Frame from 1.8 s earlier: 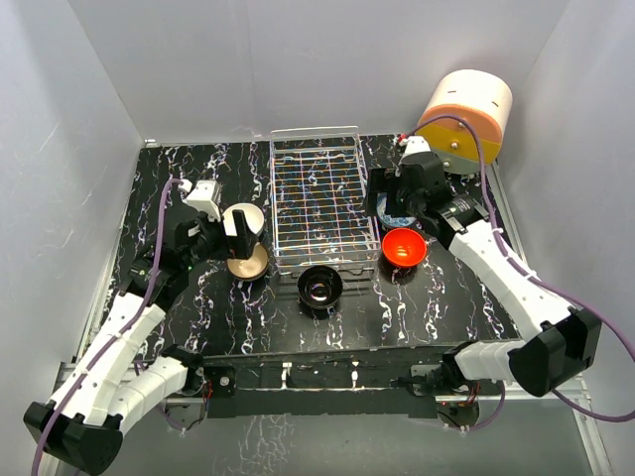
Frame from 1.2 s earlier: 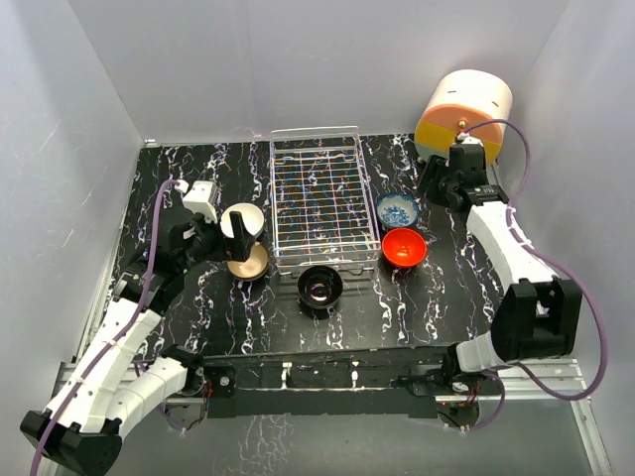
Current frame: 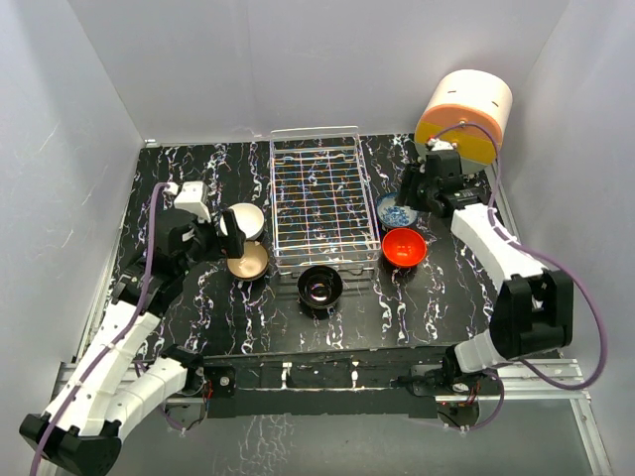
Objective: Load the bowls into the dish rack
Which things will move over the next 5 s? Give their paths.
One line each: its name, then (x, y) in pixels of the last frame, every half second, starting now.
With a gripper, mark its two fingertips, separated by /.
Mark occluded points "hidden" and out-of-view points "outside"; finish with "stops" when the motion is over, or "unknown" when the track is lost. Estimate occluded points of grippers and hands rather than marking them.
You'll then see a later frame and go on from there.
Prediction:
tan bowl with black interior: (319, 288) (319, 288) (319, 288) (319, 288) (320, 288) (320, 288) (314, 285) (307, 229) (300, 197) (296, 199) (304, 199)
robot's left gripper: (207, 234)/(242, 235) (171, 231)/(210, 225) (164, 241)/(202, 232) (164, 244)/(202, 236) (163, 247)/(201, 238) (162, 250)/(200, 241) (159, 252)/(197, 243) (159, 252)/(197, 243) (156, 245)/(194, 236) stops
robot's right gripper: (397, 197)/(415, 200) (305, 242)/(323, 232) (297, 319)/(312, 301) (299, 314)/(313, 298) (303, 306)/(308, 300) (305, 304)/(307, 303) (301, 308)/(302, 306) (300, 230)/(301, 230) (297, 188)/(298, 188) (298, 186)/(298, 187) (309, 187)/(309, 187)

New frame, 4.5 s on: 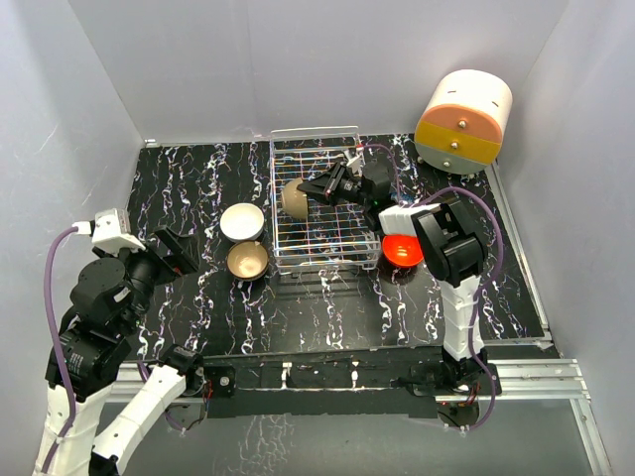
tan bowl with black interior: (296, 199) (304, 199) (311, 198) (306, 202) (300, 205) (295, 209) (299, 211) (303, 213) (303, 218) (303, 223) (305, 239)
robot's right gripper: (298, 186)/(298, 187) (308, 187)/(308, 187) (319, 186)/(319, 187) (300, 187)/(300, 188) (307, 190)/(307, 192) (310, 198)/(312, 205) (316, 195)/(321, 203) (326, 195)/(335, 202) (297, 175)/(309, 177) (300, 195)/(311, 196) (300, 219)/(310, 219)

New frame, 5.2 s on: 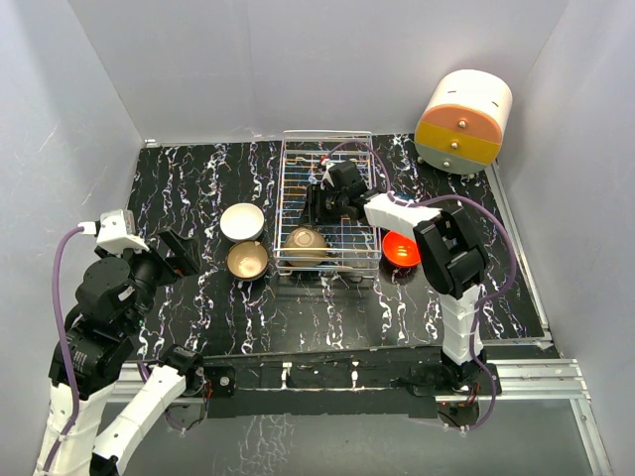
robot's left gripper: (156, 247)/(195, 239) (168, 239)/(206, 234) (235, 205)/(263, 209) (349, 201)/(377, 221) (403, 187)/(424, 214) (412, 213)/(428, 235) (414, 201)/(430, 220) (412, 210)/(425, 224) (414, 215)/(419, 219) (411, 218)/(417, 223) (417, 216)/(417, 217)
robot's right gripper: (299, 222)/(310, 222) (306, 200)/(321, 199) (418, 155)/(444, 167) (439, 189)/(461, 206) (463, 205)/(477, 227) (468, 209)/(480, 232) (469, 209)/(480, 231) (469, 211)/(480, 234) stops

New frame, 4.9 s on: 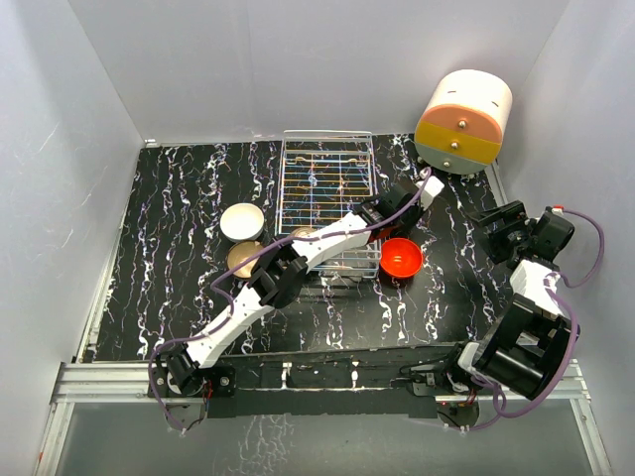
blue and white patterned bowl: hidden hidden (423, 180) (352, 157) (330, 165) (328, 179) (327, 184) (324, 186) (325, 189) (321, 190) (320, 190)
robot's left gripper: (416, 216)/(417, 216) (419, 219)/(419, 220) (434, 184)/(435, 185) (332, 136)/(332, 135) (334, 153)/(334, 152) (330, 159)/(330, 158) (330, 165)/(330, 165) (323, 171)/(324, 168) (315, 179)/(320, 170) (307, 181)/(316, 171) (302, 180)/(316, 167)

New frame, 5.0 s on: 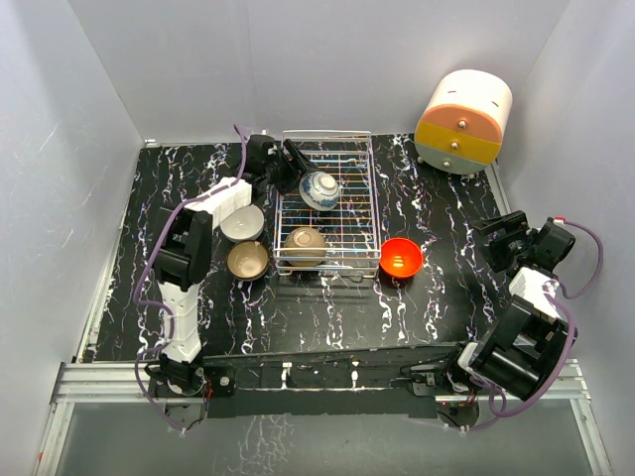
blue and white patterned bowl: (319, 190) (326, 192) (326, 192) (326, 192) (328, 191) (334, 182) (346, 173) (348, 169) stops
robot's left gripper: (302, 179)/(316, 167) (304, 180)/(322, 170) (310, 186)/(331, 181) (309, 191)/(332, 193) (305, 190)/(328, 193) (314, 187)/(335, 190) (331, 178)/(350, 182) (330, 172)/(351, 176) (314, 168)/(344, 175) (395, 231)/(411, 263) (403, 260)/(411, 291)

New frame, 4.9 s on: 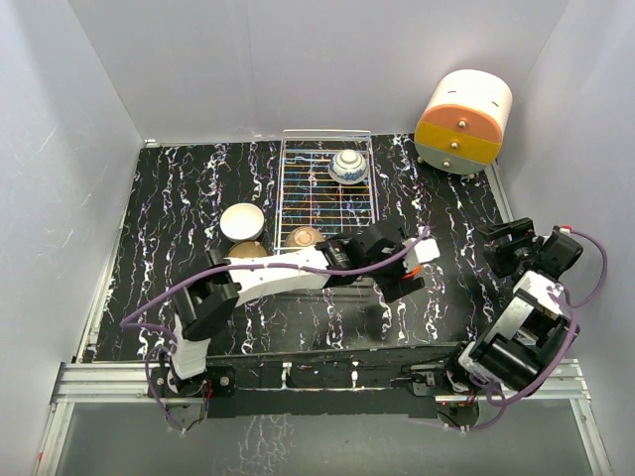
red bowl: (401, 258) hidden hidden hidden (405, 241) (405, 181) (371, 178) (346, 183) (345, 189) (338, 193) (331, 194)
robot's left gripper: (402, 258)/(411, 289) (412, 262)/(418, 292) (414, 262)/(420, 287) (416, 267)/(416, 268) (418, 263)/(418, 264) (416, 192)/(417, 193) (352, 170)/(352, 171) (357, 177)/(358, 177) (354, 178)/(354, 177) (352, 183)/(352, 182) (337, 189)/(340, 187)
robot's right gripper: (478, 228)/(484, 250) (476, 221)/(478, 242) (481, 207)/(482, 226) (483, 203)/(483, 221) (486, 198)/(485, 216) (486, 182)/(486, 200) (461, 155)/(466, 167) (455, 159)/(461, 170) (454, 160)/(460, 172) stops

